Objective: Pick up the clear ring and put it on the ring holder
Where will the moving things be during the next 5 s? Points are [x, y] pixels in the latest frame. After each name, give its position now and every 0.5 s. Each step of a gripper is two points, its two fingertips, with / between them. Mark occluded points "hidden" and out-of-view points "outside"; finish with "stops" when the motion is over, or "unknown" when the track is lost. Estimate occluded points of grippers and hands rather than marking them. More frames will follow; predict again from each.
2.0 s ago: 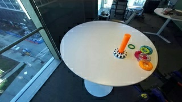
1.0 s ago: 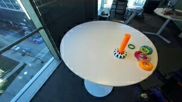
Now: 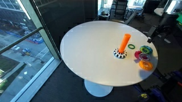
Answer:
gripper: [161, 41]/[150, 42] [159, 43]/[147, 45] [158, 47]/[146, 48] [154, 49]/[142, 51] [152, 53]/[141, 55] [150, 54]/[139, 55] [147, 54]/[136, 56] [147, 54]/[136, 55] [148, 54]/[137, 55] [149, 55]/[138, 56] [149, 55]/[139, 57]

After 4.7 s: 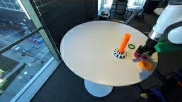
clear ring: [145, 58] [145, 58] [145, 58] [145, 57] [146, 54] [148, 47] [146, 38] [139, 32] [133, 31] [129, 33] [129, 35]
gripper: [149, 55]/[138, 57] [149, 56]/[139, 57] [149, 56]/[139, 58] [149, 56]/[139, 57] [151, 53]/[141, 55] [153, 45]/[142, 47] [151, 36]/[139, 37] [145, 30]/[133, 31] [138, 29]/[126, 31] [134, 31]/[123, 33] [134, 34]/[122, 35]

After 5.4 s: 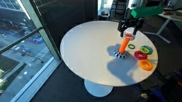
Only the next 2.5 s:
clear ring: [129, 36] [127, 39] [127, 39] [124, 44] [121, 50] [121, 51]
gripper: [134, 35]/[122, 37] [133, 37]/[121, 39] [132, 38]/[121, 40] [132, 38]/[120, 40] [134, 37]/[122, 39] [139, 31]/[127, 34]

